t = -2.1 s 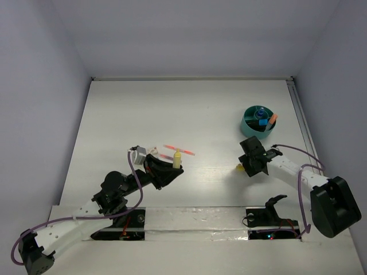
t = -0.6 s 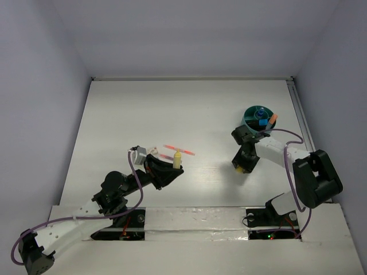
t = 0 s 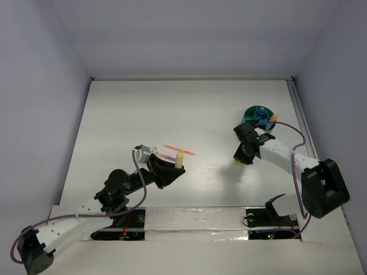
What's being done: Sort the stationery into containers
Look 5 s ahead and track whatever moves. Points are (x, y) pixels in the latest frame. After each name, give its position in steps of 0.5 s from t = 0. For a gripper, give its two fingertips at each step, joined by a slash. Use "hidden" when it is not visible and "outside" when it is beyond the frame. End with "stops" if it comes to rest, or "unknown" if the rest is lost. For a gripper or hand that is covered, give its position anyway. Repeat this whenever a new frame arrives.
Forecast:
yellow highlighter: (179, 160) (188, 154) (189, 148) (188, 144) (188, 141) (187, 141) (186, 141) (185, 141) (184, 142) (183, 144) (181, 150)
yellow highlighter cap: (238, 162) hidden hidden hidden (190, 123) (192, 122) (190, 124) (188, 127) (186, 130) (185, 133) (183, 140)
robot's left gripper: (183, 166)/(184, 168) (190, 160)/(191, 161) (194, 148)/(195, 150) (189, 147)/(191, 148) (189, 146)/(191, 148) (188, 146)/(190, 147) (188, 146)/(190, 147) (186, 146)/(188, 147) (185, 147)/(187, 148) (184, 149)/(186, 150) (181, 154)/(183, 155)
robot's right gripper: (237, 159)/(241, 161) (211, 112)/(215, 112) (200, 111)/(204, 111) (188, 122)/(192, 122) (189, 121)/(192, 121) (191, 120)/(194, 120) (188, 123)/(191, 123) (185, 126)/(189, 126) (184, 130)/(188, 130) (182, 134)/(186, 134) (180, 141)/(184, 141)

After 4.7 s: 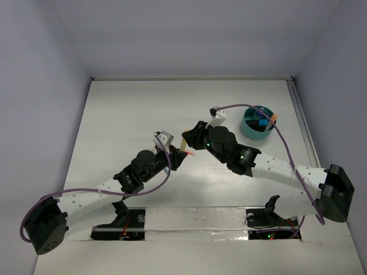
yellow highlighter: (183, 144) (180, 153) (177, 159) (175, 162) (172, 164) (173, 163) (176, 159) (179, 155) (181, 155) stops
yellow highlighter cap: (185, 134) (182, 143) (180, 149) (177, 153) (174, 156) (174, 155) (175, 151) (177, 146) (178, 147) stops
robot's left gripper: (184, 149)/(186, 151) (179, 158)/(181, 159) (177, 163)/(179, 164) (176, 165)/(178, 166) (171, 169)/(173, 170) (169, 162)/(171, 163) (170, 135)/(172, 136) (189, 155)/(190, 157) (191, 165)/(192, 167) (191, 166)/(192, 168) (188, 164)/(188, 167)
robot's right gripper: (182, 135)/(186, 135) (179, 145)/(182, 145) (178, 151)/(181, 152) (177, 155)/(180, 156) (170, 161)/(173, 161) (169, 166)/(169, 166) (184, 187)/(184, 187) (195, 154)/(207, 140) (177, 148)/(185, 131) (173, 149)/(175, 142) (174, 150)/(174, 147)

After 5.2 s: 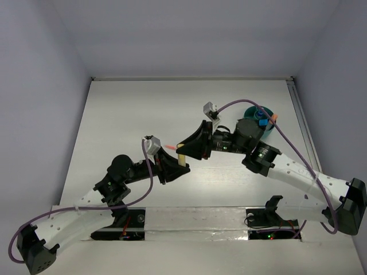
yellow highlighter: (181, 158) (181, 160) (180, 158) (180, 157) (182, 162) (191, 159) (222, 139) (252, 119) (270, 117) (272, 120) (270, 124)
yellow highlighter cap: (181, 148) (181, 151) (179, 149) (181, 148) (182, 151) (192, 148) (226, 130) (259, 112) hidden hidden hidden
robot's left gripper: (188, 165)/(189, 167) (187, 167)/(188, 169) (185, 165)/(186, 167) (184, 164)/(185, 165) (185, 164)/(186, 165) (177, 145)/(187, 157) (172, 141)/(183, 154) (161, 141)/(172, 157) (145, 145)/(160, 159) stops
robot's right gripper: (176, 152)/(177, 149) (177, 155)/(177, 153) (173, 152)/(175, 150) (175, 150)/(176, 148) (177, 148)/(178, 147) (180, 148)/(182, 148) (199, 131)/(201, 132) (263, 100)/(266, 101) (290, 101)/(293, 103) (288, 103)/(291, 105) (281, 105)/(285, 107)

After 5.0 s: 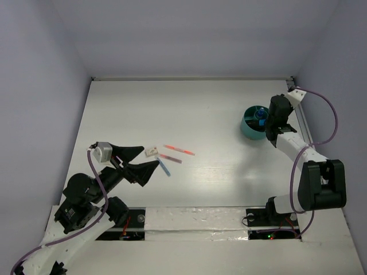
yellow highlighter: (270, 124) (268, 126) (268, 127) (268, 127) (268, 127) hidden hidden hidden hidden (267, 108) (267, 108)
robot's left gripper: (144, 147)/(158, 160) (145, 146)/(160, 159) (144, 146)/(159, 159) (144, 146)/(160, 158) (145, 145)/(160, 157) (145, 145)/(160, 158) (145, 145)/(160, 158) (145, 145)/(161, 158) (145, 145)/(160, 158) (126, 140)/(144, 147) (119, 140)/(138, 144)
robot's right gripper: (281, 105)/(284, 107) (277, 108)/(285, 113) (271, 101)/(285, 109) (243, 95)/(257, 99) (230, 110)/(247, 112) (230, 114)/(247, 115) (231, 119)/(248, 119) (235, 116)/(253, 117) (232, 118)/(246, 118) (170, 139)/(184, 131) (145, 149)/(160, 140)

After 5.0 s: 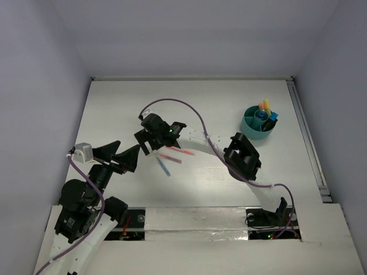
robot's right gripper: (145, 149)/(160, 140) (145, 151)/(160, 143) (144, 152)/(154, 148) (136, 146)/(144, 142) (202, 97)/(213, 96) (246, 97)/(256, 97) (246, 107)/(256, 105) (247, 107)/(257, 104) (246, 110)/(260, 105) (230, 108)/(239, 105) (172, 143)/(179, 137)

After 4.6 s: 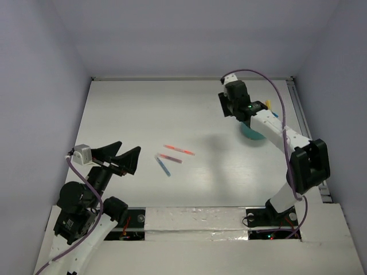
orange pen: (179, 150) (179, 150) (179, 150) (188, 145) (210, 128) hidden hidden hidden hidden (247, 120) (247, 120)
robot's right gripper: (226, 109)/(233, 106) (171, 144)/(177, 138) (166, 148)/(170, 143) (170, 142)/(170, 142) (202, 113)/(202, 113) (249, 93)/(249, 93) (253, 92)/(253, 92) (248, 99)/(255, 99) (225, 101)/(233, 99) (169, 152)/(174, 147) (164, 158)/(168, 152)

